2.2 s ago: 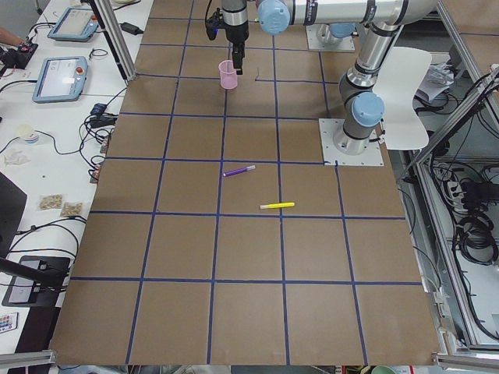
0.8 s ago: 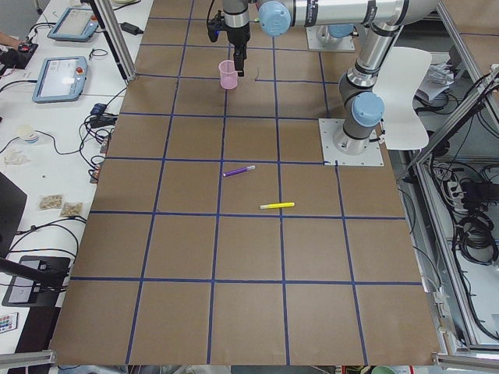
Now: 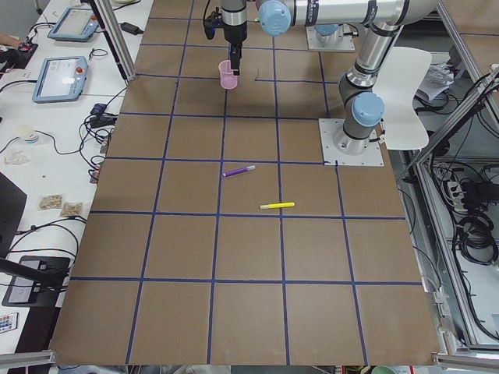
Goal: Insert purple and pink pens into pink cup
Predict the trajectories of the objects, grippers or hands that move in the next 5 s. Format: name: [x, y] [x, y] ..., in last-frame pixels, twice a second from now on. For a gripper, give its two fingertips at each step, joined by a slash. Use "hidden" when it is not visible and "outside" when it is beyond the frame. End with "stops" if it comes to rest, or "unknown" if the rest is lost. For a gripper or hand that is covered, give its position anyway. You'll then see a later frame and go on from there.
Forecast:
robot's left gripper: [238, 76]/[240, 61] [229, 91]/[229, 74] [230, 106]/[227, 88] [229, 117]/[224, 98] [226, 127]/[220, 109] [225, 147]/[218, 128] [228, 154]/[221, 135] [228, 161]/[221, 143] [226, 178]/[218, 161] [228, 182]/[218, 166] [229, 182]/[219, 165]
robot's right gripper: outside outside outside [260, 1]/outside [260, 2]/[247, 2] [261, 3]/[248, 3] [263, 5]/[251, 6] [262, 7]/[252, 7] [258, 7]/[256, 7] outside outside

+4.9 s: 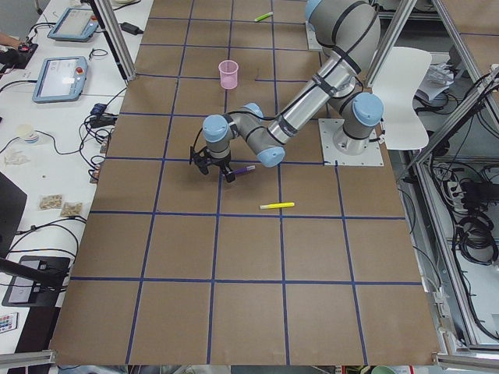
purple pen: [239, 171] [239, 171] [237, 168] [234, 164] [231, 159] [221, 147] [214, 138] [214, 136] [213, 133] [212, 125] [210, 98]
pink pen: hidden [238, 1] [234, 14] [231, 29] [228, 43] [228, 52] [229, 60] [229, 65] [228, 68] stops
robot's left gripper: [229, 182]/[219, 166] [232, 182]/[222, 166] [231, 181]/[224, 170] [228, 177]/[225, 172] [216, 166]/[214, 163] [201, 148]/[200, 144] [199, 145]/[198, 141] [199, 142]/[198, 139] [198, 140]/[197, 137] [195, 131]/[194, 128] [187, 103]/[187, 100]
robot's right gripper: outside outside [237, 7]/[234, 6] [233, 29]/[230, 28] [230, 44]/[227, 42] [232, 50]/[228, 49] [232, 54]/[229, 53] [232, 57]/[229, 56] [235, 58]/[226, 55] [236, 48]/[218, 42] [235, 18]/[217, 9]

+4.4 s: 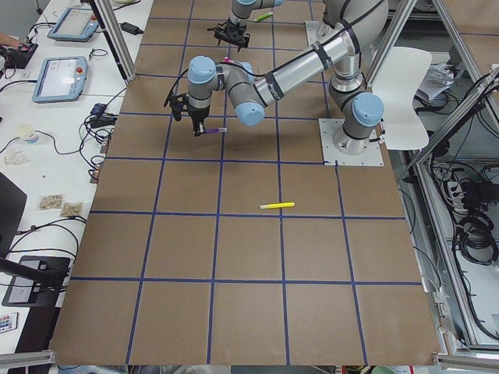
purple pen: [212, 131] [210, 104] [208, 77] [214, 62] [222, 60] [223, 62] [224, 63] [224, 65] [225, 65] [226, 70] [227, 74]
robot's left gripper: [197, 136]/[196, 132] [188, 108]/[187, 105] [190, 80]/[189, 76] [201, 62]/[200, 58] [208, 62]/[207, 59] [211, 63]/[210, 60] [212, 63]/[211, 60] [212, 65]/[211, 62] [212, 65]/[211, 62] [215, 67]/[211, 56] [214, 67]/[210, 53]
robot's right gripper: [237, 52]/[219, 46] [236, 26]/[218, 17] outside outside outside outside stops

